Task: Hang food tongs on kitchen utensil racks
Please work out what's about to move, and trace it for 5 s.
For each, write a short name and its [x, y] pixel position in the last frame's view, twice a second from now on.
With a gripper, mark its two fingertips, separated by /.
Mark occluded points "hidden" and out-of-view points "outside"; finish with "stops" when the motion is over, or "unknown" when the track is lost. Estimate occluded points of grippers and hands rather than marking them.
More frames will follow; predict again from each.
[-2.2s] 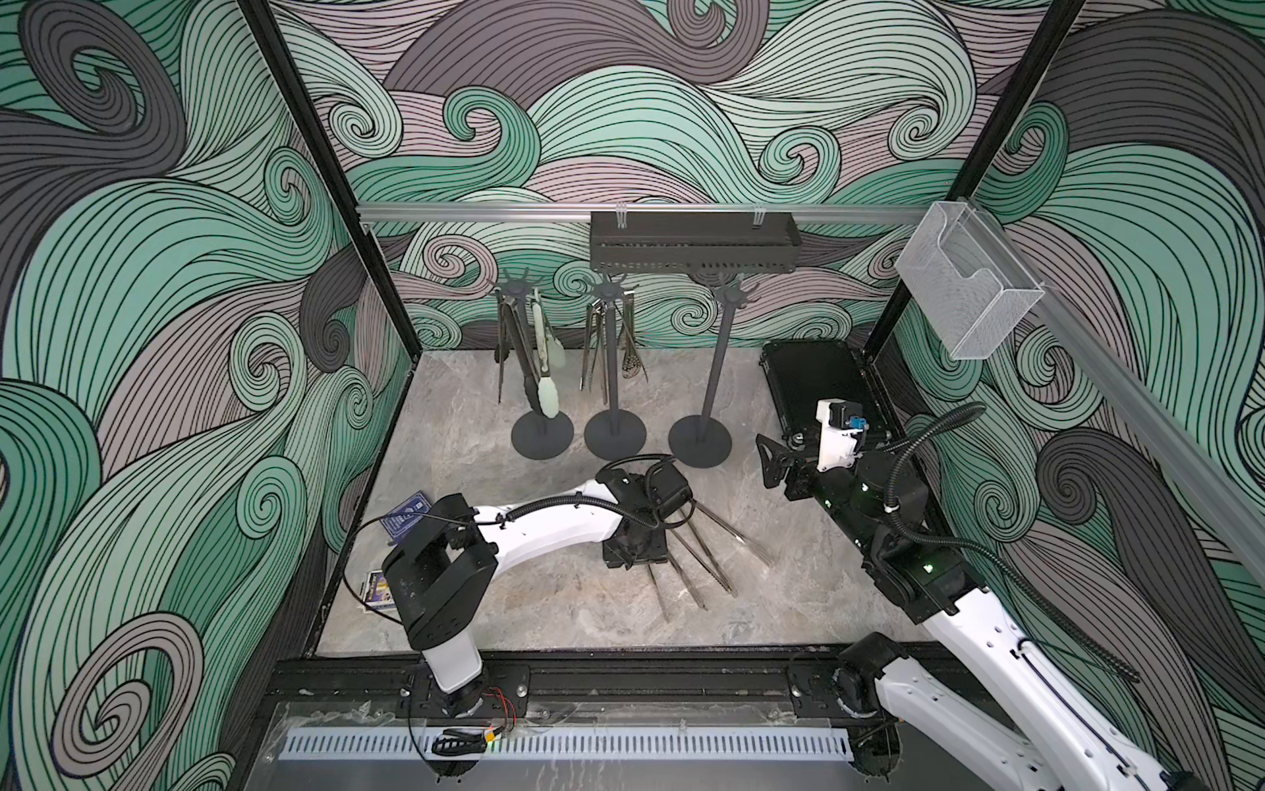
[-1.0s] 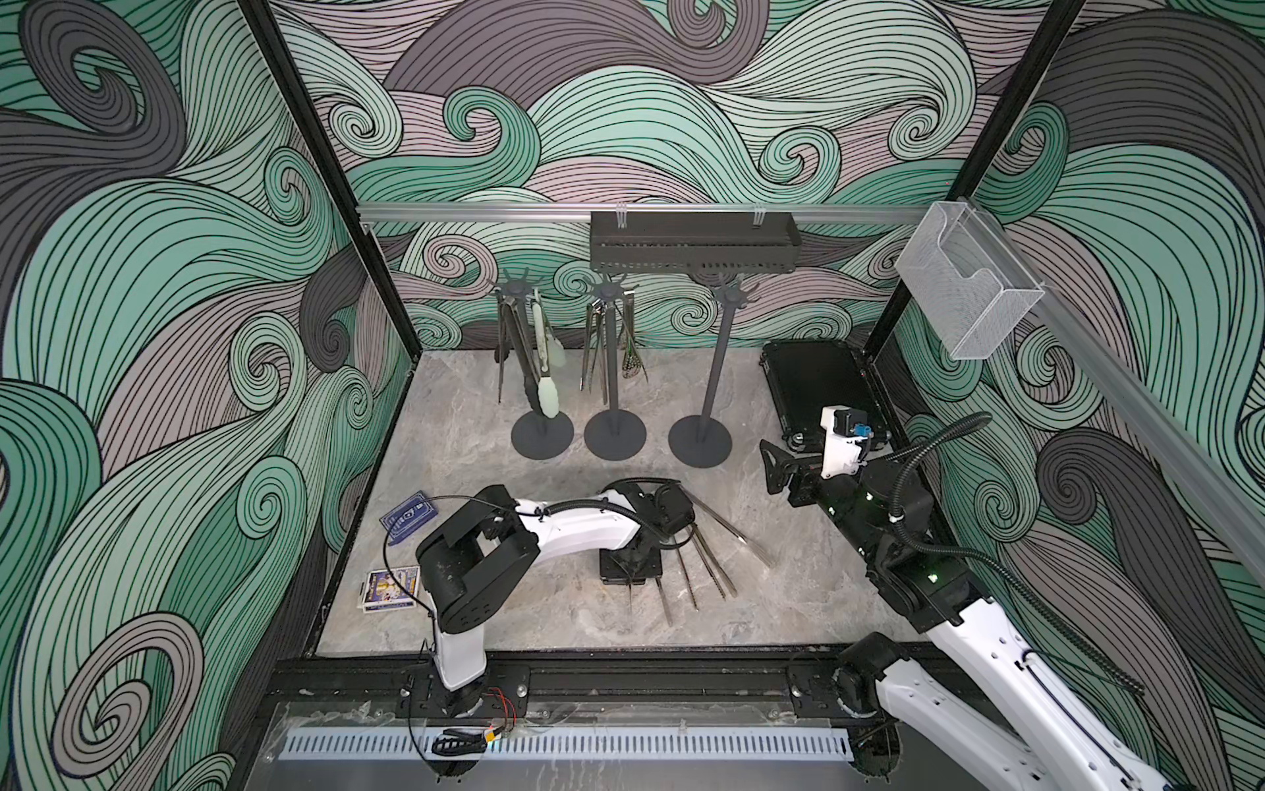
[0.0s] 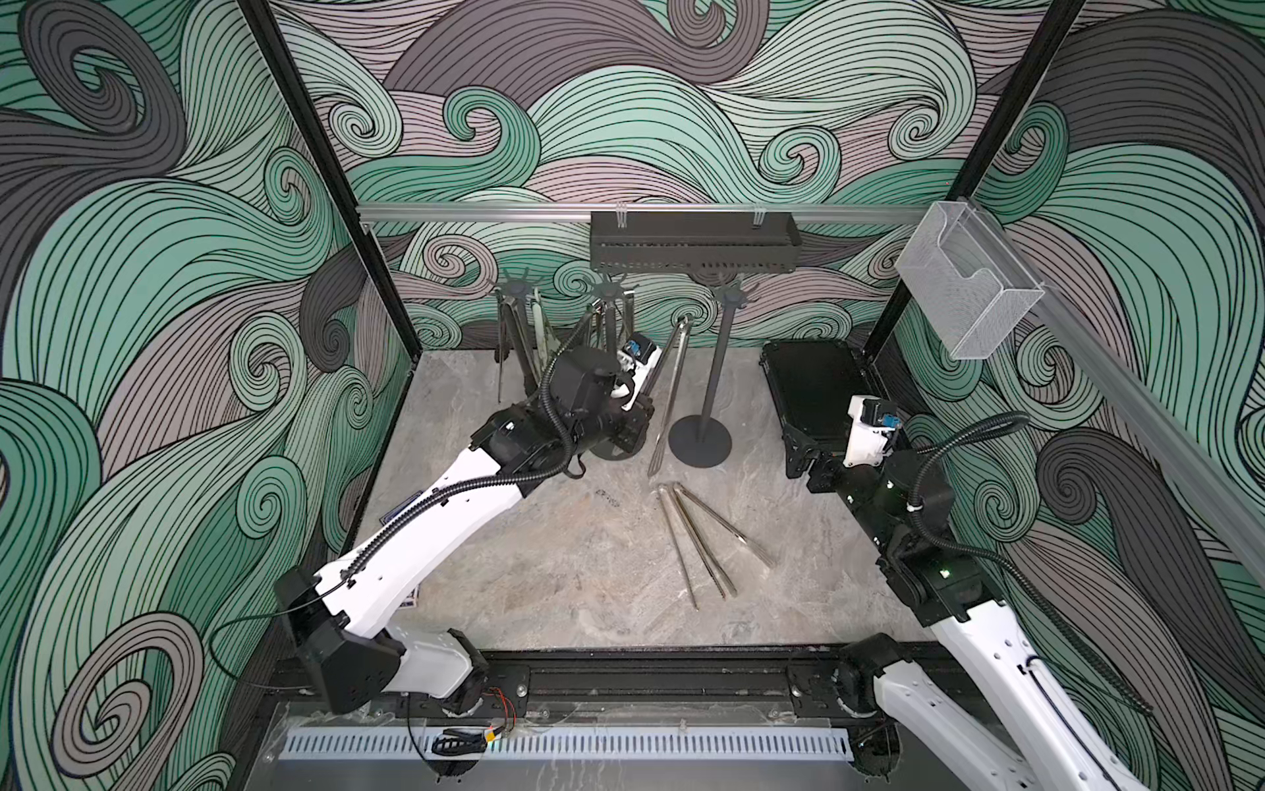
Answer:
steel tongs with flat tips: [660, 394] [675, 359] [684, 348] [690, 348] [692, 349] [689, 360] [688, 362] [689, 360] [690, 358] stops
robot's left gripper: [646, 401]/[648, 402] [667, 359]/[669, 360] [675, 350]/[676, 352] [675, 351]/[676, 352] [678, 354]/[680, 355] [677, 366]/[678, 367] [676, 369]/[678, 370] [673, 368]/[679, 373] [672, 367]/[679, 372] [675, 361]/[682, 366] [681, 351]/[688, 356]

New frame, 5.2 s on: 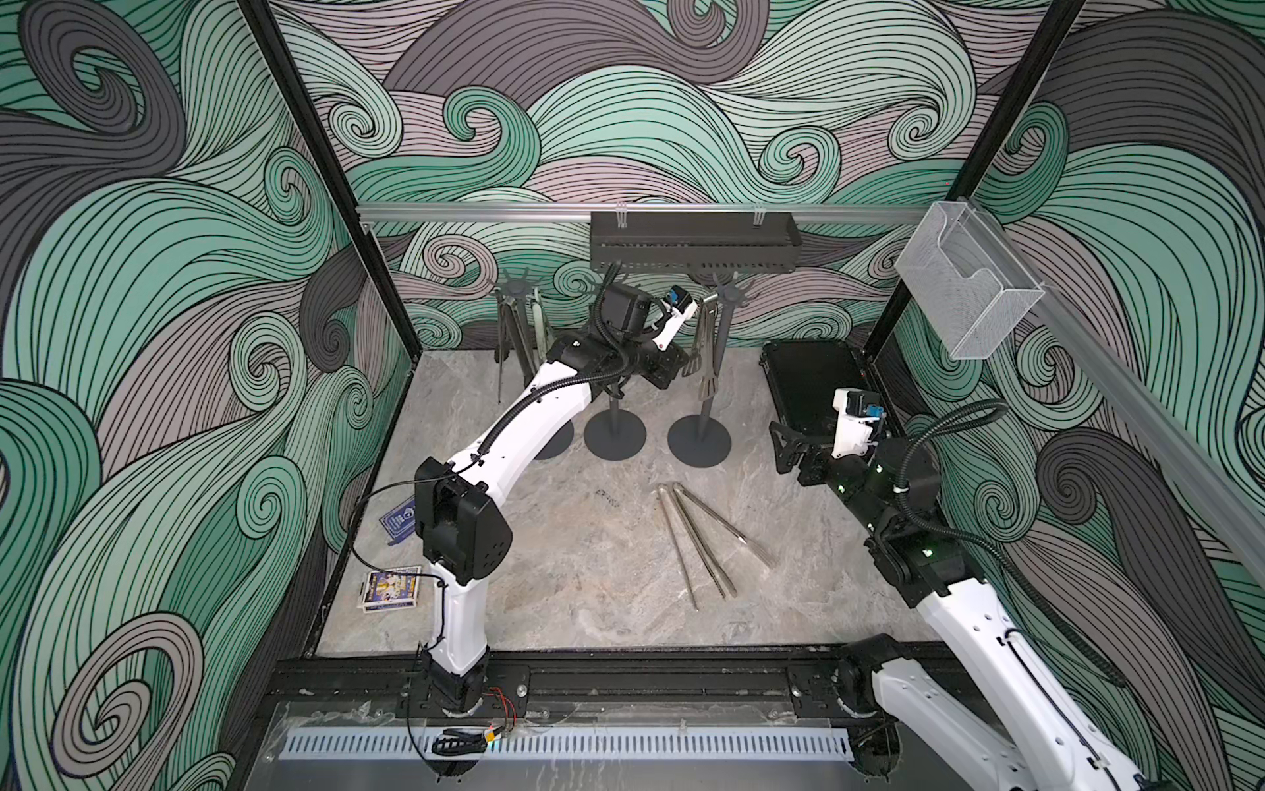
steel tongs with slotted tips: [715, 534] [715, 534] [715, 534] [715, 534] [715, 534] [714, 536] [710, 538] [708, 538] [711, 531] [735, 480] [763, 417]
robot's left gripper: [681, 355]/[688, 360] [680, 356]/[687, 361] [670, 353]/[677, 358] [632, 373]/[642, 380] [600, 395]/[612, 401] [593, 409]/[605, 415] [593, 413]/[605, 419] [592, 413]/[604, 420] [593, 414]/[605, 420] [586, 422]/[596, 428] [580, 442]/[590, 447]
robot's right gripper: [772, 424]/[821, 420] [772, 425]/[821, 421] [757, 465]/[802, 466] [730, 528]/[773, 525] [726, 538]/[757, 534] [719, 543]/[740, 539] [716, 551]/[734, 546] [728, 549]/[733, 548] [732, 548]/[733, 548] [751, 505]/[752, 505] [787, 438]/[788, 437]

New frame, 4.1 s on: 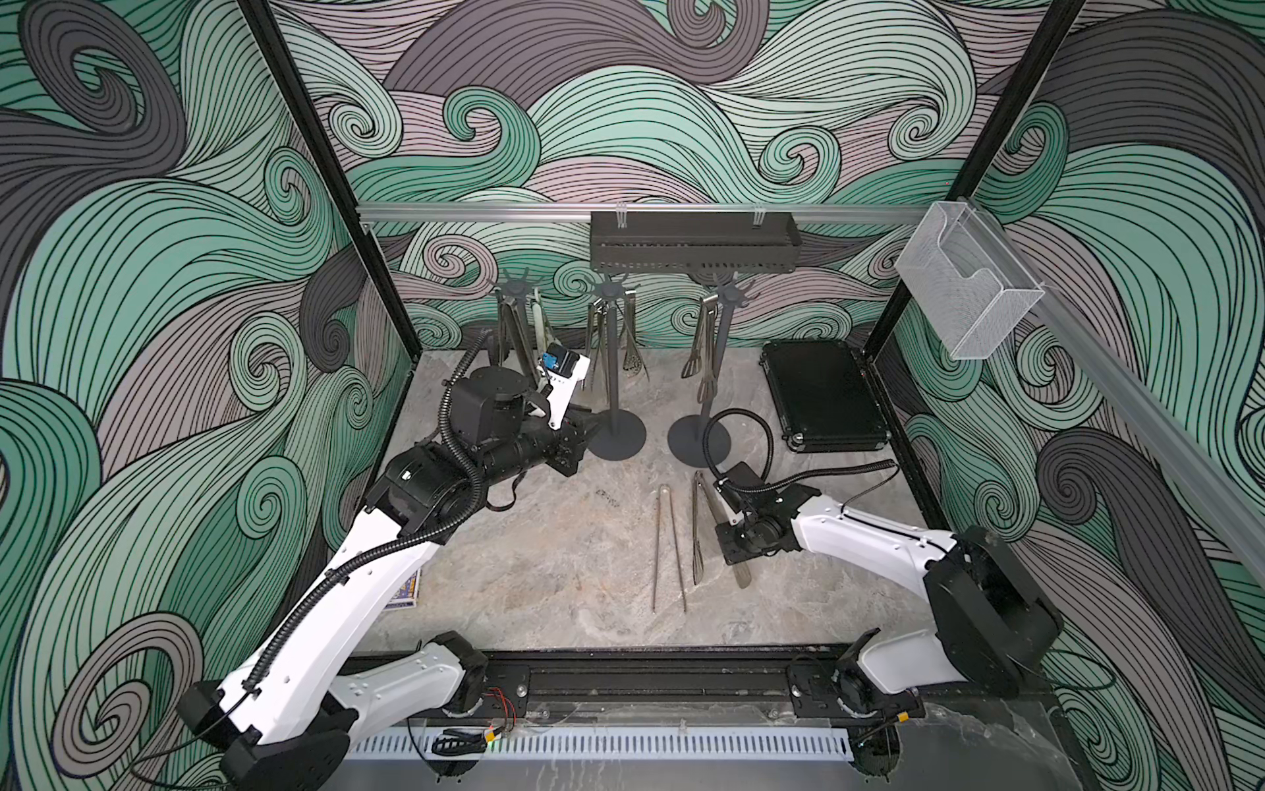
steel tongs with slotted tips: [712, 530] [740, 467] [769, 404] [780, 376] [786, 356] [784, 348] [781, 351] [774, 357] [767, 368] stops
robot's left gripper: [592, 414]/[604, 420] [583, 428]/[594, 434] [580, 446]/[591, 452] [584, 456]/[594, 461] [596, 453]/[605, 459] stops
robot's right gripper: [732, 547]/[733, 546] [762, 496]/[764, 496] [791, 423]/[792, 422] [809, 370]/[810, 370] [801, 367]/[802, 366] [797, 365]/[799, 364] [792, 368]/[793, 367] [783, 374]/[785, 373] [778, 385]/[779, 385] [774, 388]/[776, 388] [768, 384]/[769, 383]

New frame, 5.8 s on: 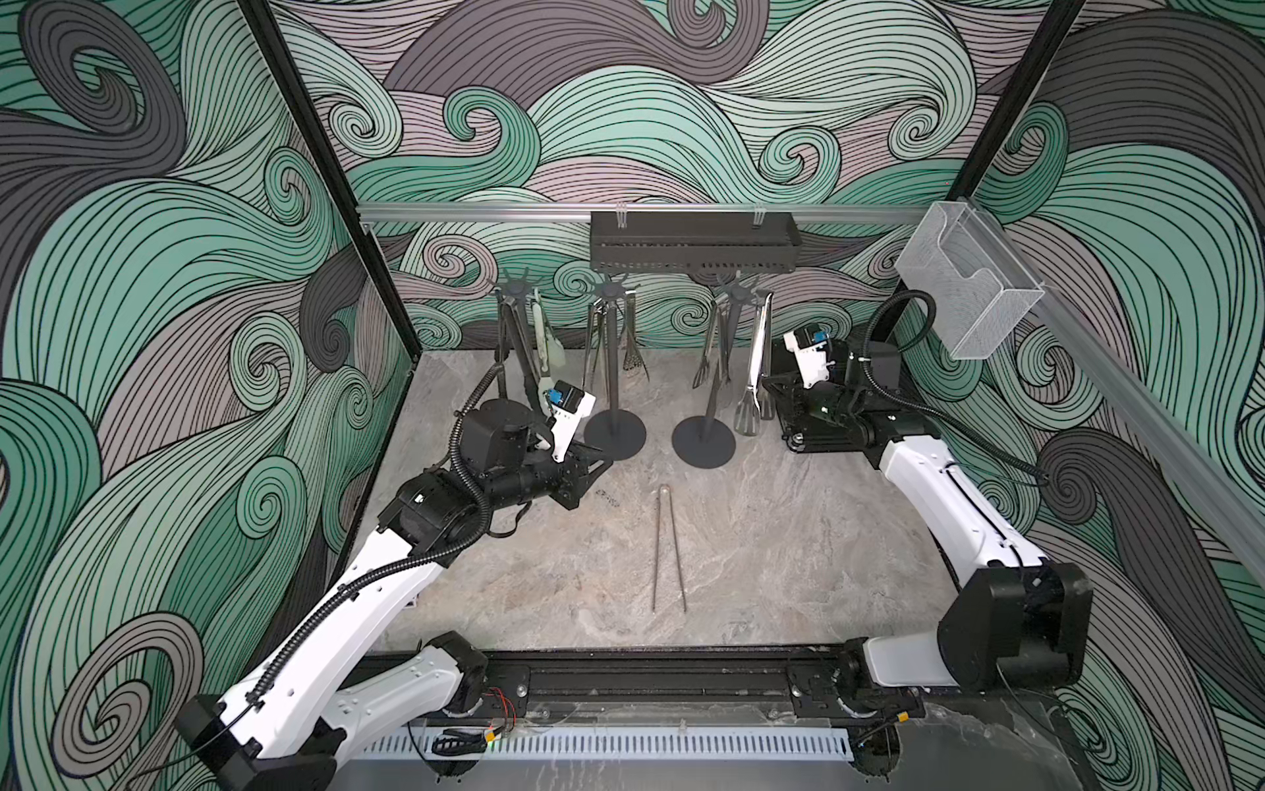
steel tongs with slotted tips: [757, 366] [756, 361] [755, 356] [753, 355] [752, 349] [758, 342] [758, 342] [754, 345] [748, 354] [757, 340] [755, 344]
slim steel tongs: [668, 546] [668, 546] [668, 546] [668, 546] [668, 546] [668, 546] [667, 546] [665, 548] [667, 540] [688, 504] [708, 463]
robot's left gripper: [603, 455]/[612, 460] [603, 455]/[612, 460] [603, 455]/[612, 460] [602, 463]/[611, 468] [632, 524]/[648, 530] [642, 564]/[661, 567] [647, 557]/[664, 561] [653, 555]/[654, 555] [654, 548]/[655, 548] [682, 503]/[683, 503] [694, 457]/[695, 458]
robot's right gripper: [763, 382]/[766, 381] [757, 383]/[766, 379] [757, 384]/[766, 380] [758, 384]/[768, 379] [775, 381]/[799, 374] [787, 404]/[815, 404] [786, 412]/[813, 413] [787, 413]/[816, 413] [794, 415]/[824, 416] stops

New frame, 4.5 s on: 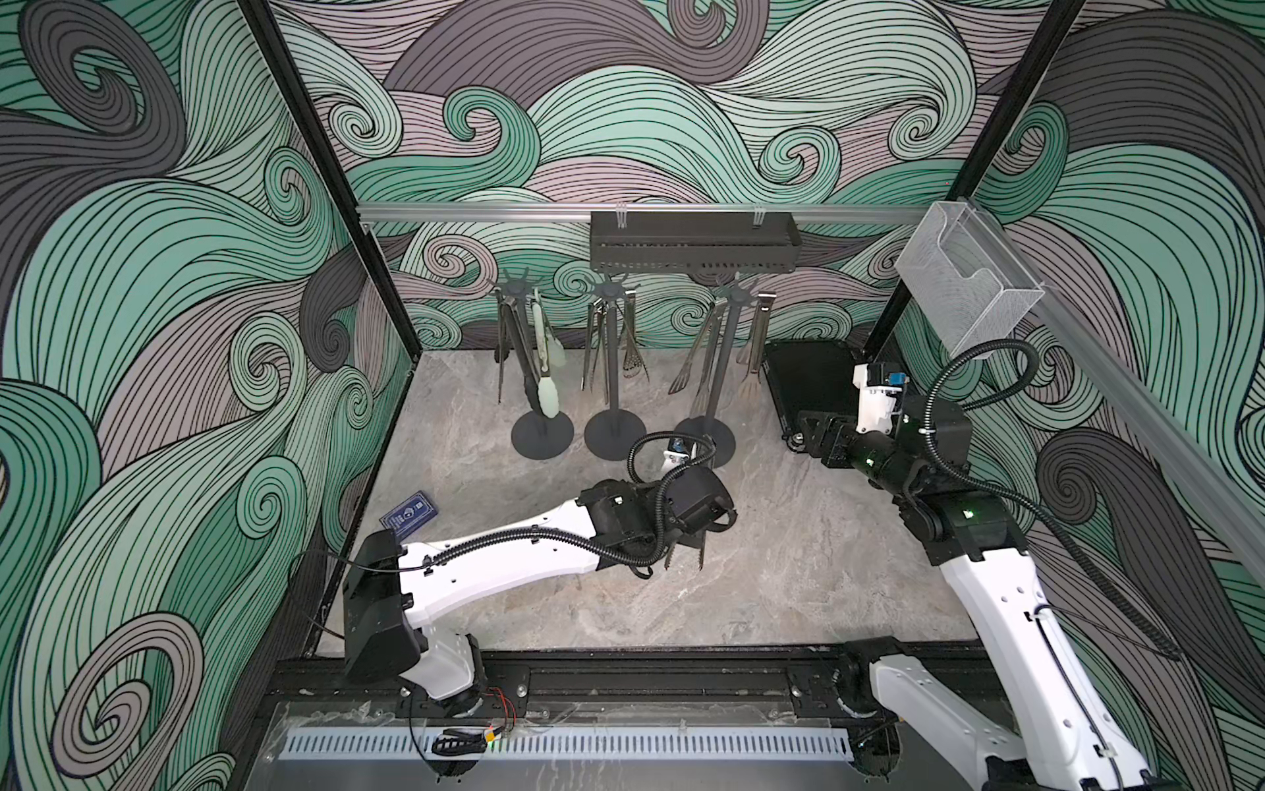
slim steel tongs: [688, 504] [708, 463] [696, 445] [691, 435] [687, 425] [684, 417] [683, 413] [682, 409] [698, 395] [733, 380] [755, 376]
robot's left gripper: [682, 503]/[683, 504] [694, 457]/[695, 458] [677, 446]/[679, 447] [670, 447]/[671, 447] [663, 424]/[664, 425] [662, 419]/[663, 420] [661, 416]/[662, 417] [661, 415]/[662, 416] [642, 407]/[674, 419] [533, 401]/[574, 404] [543, 414]/[579, 416]
robot's right gripper: [799, 415]/[830, 417] [801, 418]/[832, 421] [791, 421]/[821, 421] [764, 415]/[779, 410] [722, 409]/[719, 402] [701, 419]/[694, 407] [693, 417]/[685, 405] [675, 410]/[672, 405] [676, 408]/[676, 408] [720, 378]/[721, 377] [759, 385]/[760, 384]

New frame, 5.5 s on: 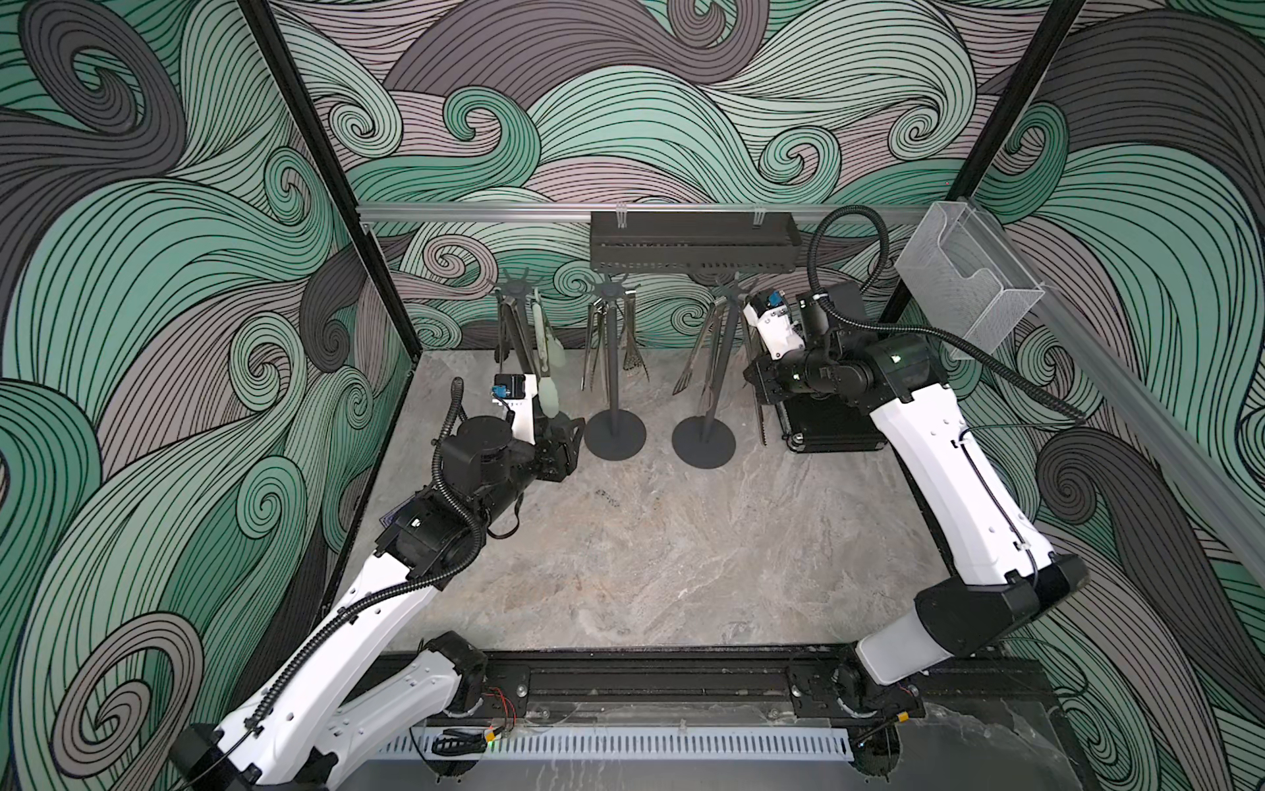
slim steel tongs: [761, 368] [760, 367] [754, 366] [749, 368] [747, 368] [736, 364] [721, 364] stops
robot's left gripper: [548, 420]/[581, 422] [552, 417]/[583, 420] [551, 417]/[583, 419] [550, 416]/[582, 418] [550, 416]/[581, 418] [550, 415]/[581, 417] [548, 415]/[580, 417] [515, 415]/[555, 412] [423, 410]/[478, 398] [394, 495]/[440, 472] [442, 483]/[486, 469]
robot's right gripper: [749, 375]/[750, 374] [749, 373]/[750, 373] [741, 372]/[743, 371] [737, 373]/[738, 373] [736, 375]/[737, 374] [734, 375]/[739, 374] [733, 376]/[740, 374] [721, 381]/[765, 368] [788, 397]/[850, 387] [823, 473]/[881, 477] [809, 463]/[862, 467]

